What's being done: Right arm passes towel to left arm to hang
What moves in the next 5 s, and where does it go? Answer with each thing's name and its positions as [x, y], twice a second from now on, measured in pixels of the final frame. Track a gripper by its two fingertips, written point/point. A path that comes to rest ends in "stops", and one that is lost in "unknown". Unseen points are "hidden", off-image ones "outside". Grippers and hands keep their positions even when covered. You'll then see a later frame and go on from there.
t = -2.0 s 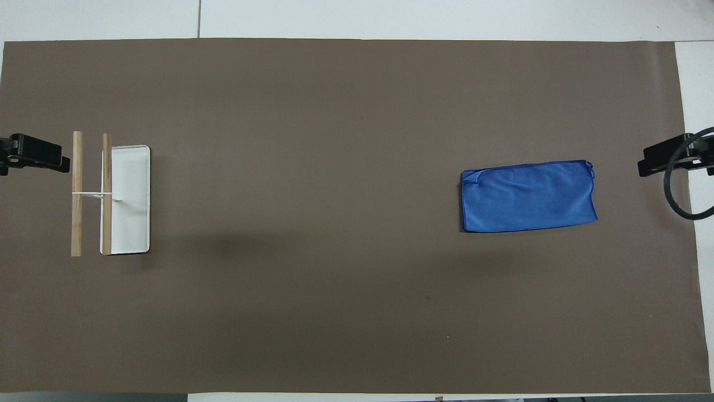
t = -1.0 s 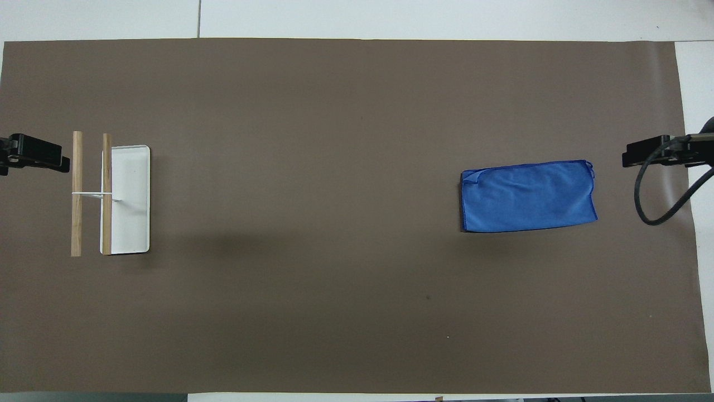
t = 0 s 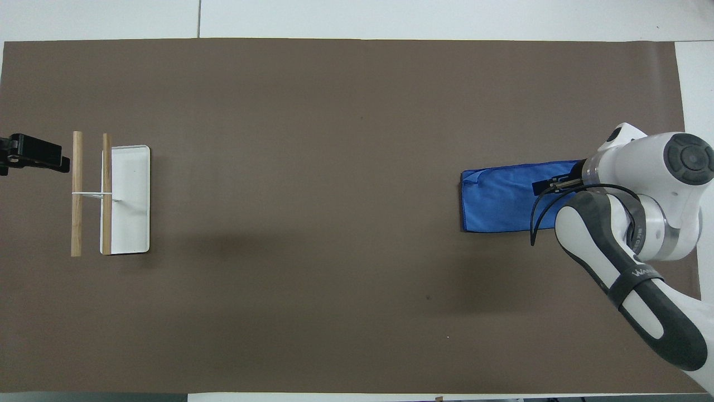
blue towel: [529, 197] [529, 196] [531, 194] [515, 181] [474, 147] [361, 118] [302, 114] [252, 125] [230, 138] stops
robot's left gripper: [63, 165]/[5, 169] [63, 165]/[5, 169] [63, 165]/[5, 169] [63, 165]/[5, 169] [63, 165]/[5, 169] [63, 165]/[5, 169] [65, 167]/[7, 171] [105, 161]/[51, 173] [147, 134]/[118, 174] [173, 115]/[166, 168] [219, 122]/[216, 173]
robot's right gripper: [576, 180]/[536, 188] [564, 185]/[527, 192] [548, 187]/[540, 189] [536, 176]/[534, 176] [470, 132]/[468, 131] [369, 96]/[368, 94] [314, 84]/[313, 81] [262, 101]/[262, 97] [241, 113]/[241, 109] stops

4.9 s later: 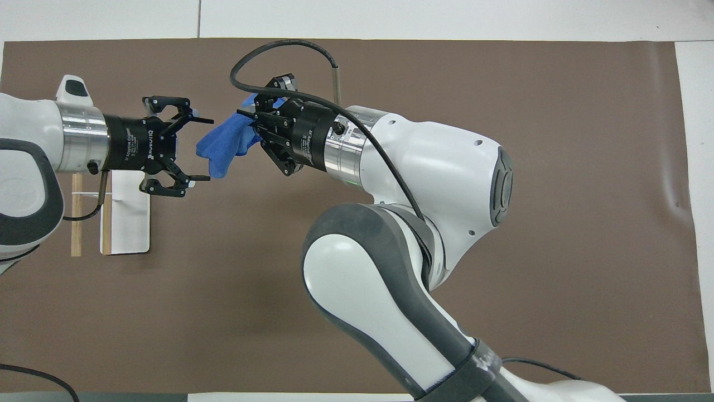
blue towel: [229, 140] [233, 138] [233, 139] [231, 139] [247, 140] [193, 143] [171, 149] [125, 163] [93, 170] [85, 173] [83, 175]
robot's left gripper: [210, 121]/[207, 173] [250, 125]/[246, 175] [248, 126]/[247, 156] [243, 129]/[243, 130] [222, 126]/[221, 127] [176, 116]/[176, 117] [135, 121]/[134, 123] [87, 135]/[87, 136] [36, 149]/[36, 150] [10, 157]/[11, 158] [5, 172]/[6, 173]
robot's right gripper: [241, 115]/[241, 112] [241, 116]/[241, 113] [242, 117]/[242, 114] [244, 118]/[244, 115] [270, 126]/[258, 98] [409, 106]/[375, 79] [512, 131]/[468, 119] [615, 145]/[563, 141] [696, 161]/[630, 158] [690, 161]/[626, 159] [696, 168]/[630, 166]

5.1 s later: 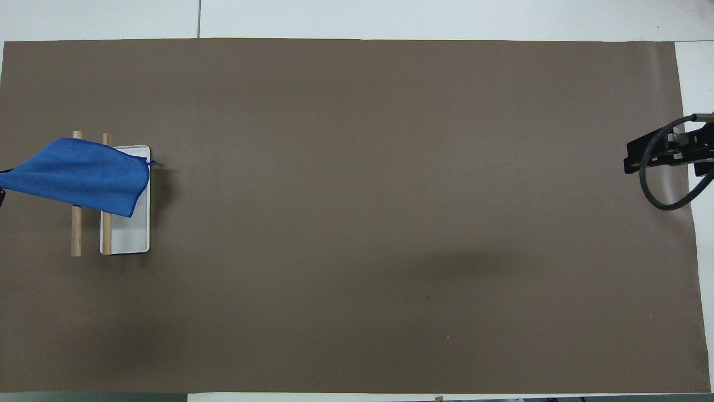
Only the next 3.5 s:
blue towel: [83, 175] [104, 176] stops
robot's left gripper: [5, 174]/[6, 175] outside/[9, 191] outside [61, 97]/[46, 145] [74, 130]/[29, 158] [74, 159]/[20, 176] [74, 181]/[20, 192] [62, 176]/[5, 184]

